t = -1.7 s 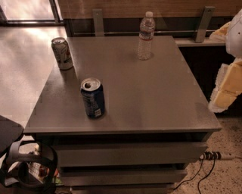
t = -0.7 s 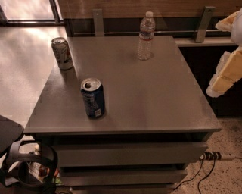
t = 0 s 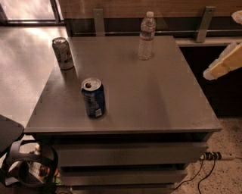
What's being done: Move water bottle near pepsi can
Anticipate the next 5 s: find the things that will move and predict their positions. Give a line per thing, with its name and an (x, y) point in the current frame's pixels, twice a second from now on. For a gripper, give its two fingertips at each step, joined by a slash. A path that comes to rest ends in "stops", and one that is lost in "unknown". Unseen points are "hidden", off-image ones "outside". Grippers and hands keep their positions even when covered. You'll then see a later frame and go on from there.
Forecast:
robot gripper with yellow fingers: (207, 75)/(233, 16) (192, 59)/(224, 12) (177, 49)/(210, 13) (168, 45)/(199, 14) (168, 45)/(199, 15) (159, 43)/(188, 18) (153, 43)/(180, 22) (146, 44)/(171, 25) (142, 45)/(166, 26) (139, 43)/(160, 26) (138, 40)/(153, 28)

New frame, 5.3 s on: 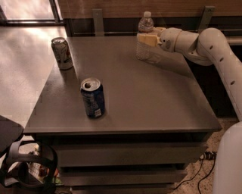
clear plastic water bottle: (144, 37) (143, 37) (141, 37) (144, 33) (145, 31) (139, 42) (138, 58) (137, 68) (133, 74) (128, 80) (127, 82)
robot gripper with yellow fingers: (139, 37)/(148, 30) (137, 37)/(147, 29) (136, 37)/(145, 29) (138, 32)/(147, 24) (139, 31)/(149, 22) (132, 44)/(143, 33) (130, 61)/(141, 48) (129, 71)/(140, 58) (125, 77)/(136, 65) (121, 83)/(132, 71) (119, 85)/(131, 73)

